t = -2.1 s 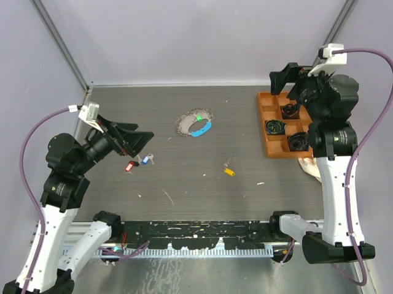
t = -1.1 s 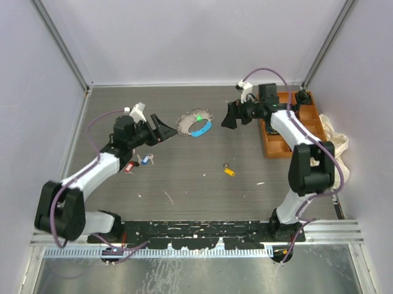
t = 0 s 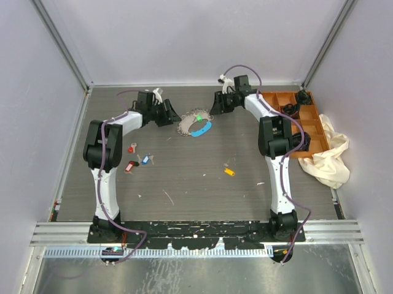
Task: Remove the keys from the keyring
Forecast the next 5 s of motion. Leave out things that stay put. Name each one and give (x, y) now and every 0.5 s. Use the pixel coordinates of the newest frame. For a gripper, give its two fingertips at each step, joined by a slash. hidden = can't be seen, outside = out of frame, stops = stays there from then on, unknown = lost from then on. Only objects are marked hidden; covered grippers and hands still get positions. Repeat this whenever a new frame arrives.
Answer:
large metal keyring with blue handle: (195, 123) (195, 123) (193, 123) (202, 119) (219, 117) (227, 132) (225, 143) (222, 158) (217, 161) stops
key with green tag: (199, 118) (199, 118) (198, 118) (202, 113) (209, 109) (215, 124) (213, 138) (208, 155) (200, 160) (199, 161) hidden
robot's left gripper: (173, 122)/(180, 119) (174, 125)/(181, 121) (174, 125)/(182, 121) (163, 118)/(175, 114) (153, 126)/(163, 128) (157, 137)/(165, 148) (175, 137)/(182, 149) (189, 135)/(196, 155) (204, 140)/(204, 157) (209, 152)/(208, 157) (205, 150)/(205, 154)
robot's right gripper: (210, 115)/(215, 113) (209, 117)/(213, 117) (210, 120)/(211, 120) (215, 103)/(215, 103) (226, 101)/(226, 101) (228, 118)/(228, 118) (224, 129)/(224, 129) (218, 143)/(218, 143) (212, 149)/(212, 149) (212, 150)/(212, 150) (210, 146)/(210, 145)

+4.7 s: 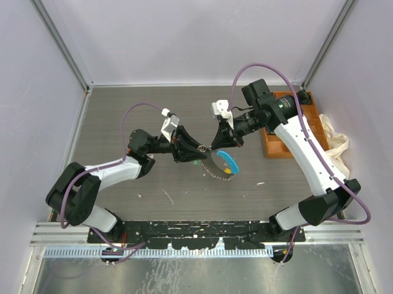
large metal keyring with blue handle: (218, 162) (216, 163) (217, 166) (210, 160) (202, 145) (196, 136) (201, 123) (206, 123) (213, 120) stops
key with green tag: (197, 162) hidden (197, 170) (191, 169) (188, 159) (184, 154) (185, 143) (189, 143) (199, 141) (201, 138) (201, 137)
robot's left gripper: (208, 151)/(207, 155) (207, 152)/(207, 160) (210, 158)/(210, 159) (205, 153)/(206, 154) (191, 138)/(193, 137) (185, 135)/(187, 134) (191, 118)/(192, 119) (195, 119)/(196, 121) (180, 139)/(188, 153) (197, 138)/(205, 155) (201, 132)/(208, 141)
robot's right gripper: (211, 147)/(211, 147) (210, 146)/(210, 145) (210, 147)/(210, 147) (212, 142)/(214, 125) (210, 151)/(212, 130) (209, 137)/(215, 117) (209, 126)/(212, 110) (206, 121)/(206, 120) (216, 114)/(216, 113) (215, 117)/(215, 116) (215, 119)/(215, 117)

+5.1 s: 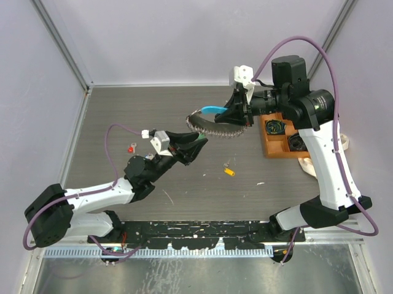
large metal keyring with blue handle: (216, 122) (216, 122) (218, 124) (218, 126) (217, 127) (217, 128) (218, 128) (218, 131) (210, 139) (176, 161) (204, 156)
key with green tag: (201, 137) (196, 139) (194, 141) (200, 139) (197, 140) (198, 141) (196, 141) (192, 142) (190, 143) (194, 150) (195, 153)
robot's left gripper: (202, 132)/(207, 138) (196, 137)/(197, 138) (196, 143)/(196, 143) (192, 146)/(197, 152) (191, 140)/(201, 153) (198, 139)/(205, 147) (201, 143)/(202, 144) (196, 147)/(196, 148) (193, 149)/(194, 149) (195, 161)/(196, 161) (195, 161)/(196, 161)
robot's right gripper: (215, 119)/(215, 118) (216, 117)/(216, 116) (217, 121)/(217, 120) (217, 124)/(217, 122) (217, 124)/(217, 123) (217, 125)/(217, 123) (218, 124)/(218, 122) (219, 126)/(219, 125) (216, 134)/(216, 131) (220, 131)/(223, 121) (211, 153)/(211, 152)

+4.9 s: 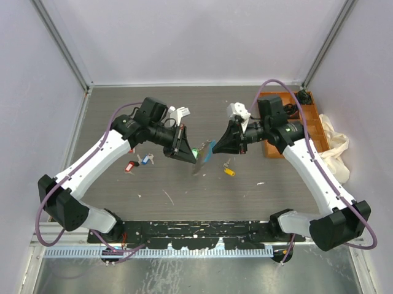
large metal keyring with blue handle: (203, 156) (210, 157) (201, 172) (197, 164) (200, 159) (204, 159) (206, 166) (202, 162) (205, 162) (206, 164) (201, 161)
key with green tag: (195, 153) (196, 151) (200, 150) stops
robot's left gripper: (195, 162)/(196, 161) (197, 160)/(198, 160) (202, 158)/(202, 158) stops
robot's right gripper: (212, 151)/(212, 150) (205, 160)/(205, 159) (204, 156)/(204, 151) (204, 159)/(202, 152) (203, 156)/(202, 152) (203, 153)/(203, 153) (204, 155)/(202, 151) (206, 153)/(205, 150) (207, 154)/(205, 147) (205, 154)/(204, 149) (203, 152)/(203, 152)

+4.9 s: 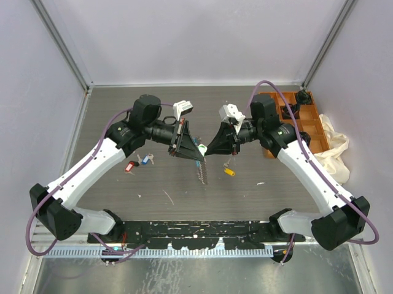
large metal keyring with blue handle: (201, 160) (201, 161) (205, 164) (207, 170) (208, 172) (207, 173) (206, 175) (205, 173) (203, 171) (202, 168) (201, 165)
key with green tag: (202, 150) (197, 160) (197, 161) (201, 172) (204, 175) (204, 176) (202, 176) (203, 175) (202, 172) (201, 169) (200, 165)
robot's left gripper: (203, 159)/(203, 158) (195, 165)/(196, 165) (182, 175)/(186, 178) (181, 159)/(183, 167) (192, 162)/(195, 173) (198, 165)/(201, 175) (199, 164)/(200, 165) (193, 161)/(195, 164) (196, 174)/(198, 180) (195, 159)/(199, 163) (196, 160)/(200, 162)
robot's right gripper: (204, 152)/(203, 152) (204, 151)/(204, 151) (204, 155)/(204, 155) (206, 162)/(206, 162) (208, 166)/(208, 166) (207, 166)/(207, 166) (207, 166)/(207, 166) (207, 165)/(207, 165) (207, 164)/(207, 164) (206, 160)/(206, 160) (203, 156)/(203, 156)

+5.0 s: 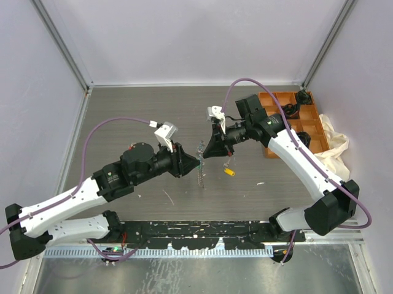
large metal keyring with blue handle: (201, 164) (200, 166) (201, 166) (200, 164) (192, 154) (187, 151) (186, 154) (189, 164) (190, 167) stops
key with green tag: (200, 165) (198, 165) (197, 164) (194, 162) (187, 153) (184, 150) (182, 153) (185, 161) (187, 166) stops
robot's left gripper: (196, 159)/(200, 161) (196, 156)/(201, 158) (198, 155)/(199, 155) (195, 153)/(196, 154) (186, 143)/(187, 143) (186, 142)/(187, 142) (182, 146)/(187, 149) (185, 166)/(186, 168) (186, 160)/(188, 165) (184, 155)/(187, 159) (187, 156)/(189, 158)
robot's right gripper: (203, 156)/(203, 156) (203, 155)/(203, 155) (203, 156)/(203, 156) (201, 154)/(201, 154) (192, 143)/(192, 143) (187, 141)/(187, 140) (186, 143)/(186, 143) (188, 154)/(188, 154) stops

